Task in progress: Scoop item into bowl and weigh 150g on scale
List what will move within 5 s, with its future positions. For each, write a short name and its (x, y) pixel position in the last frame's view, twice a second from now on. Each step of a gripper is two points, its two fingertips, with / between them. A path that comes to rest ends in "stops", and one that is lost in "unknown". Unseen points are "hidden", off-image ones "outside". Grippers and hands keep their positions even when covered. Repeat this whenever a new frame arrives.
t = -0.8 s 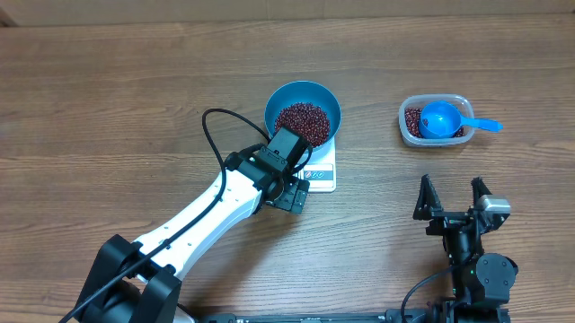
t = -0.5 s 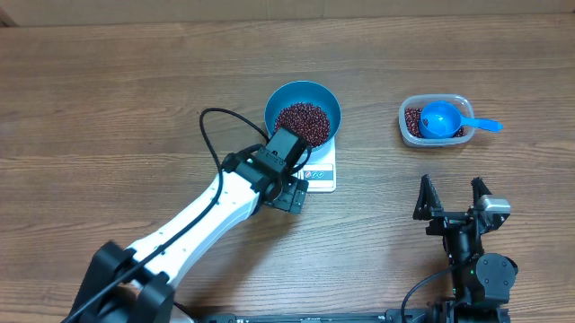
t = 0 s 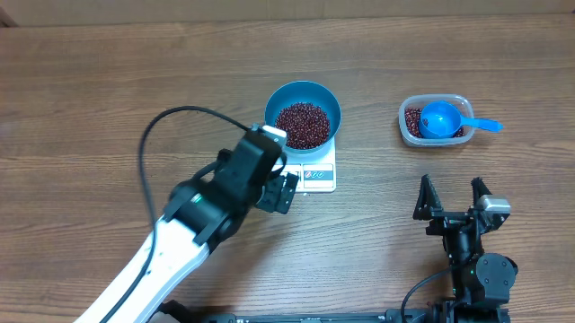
robot's left gripper: (241, 164)/(287, 180) (218, 145)/(266, 156) (201, 162)/(246, 172) (194, 182)/(238, 191) (162, 188)/(210, 191) (152, 189)/(201, 190) stops

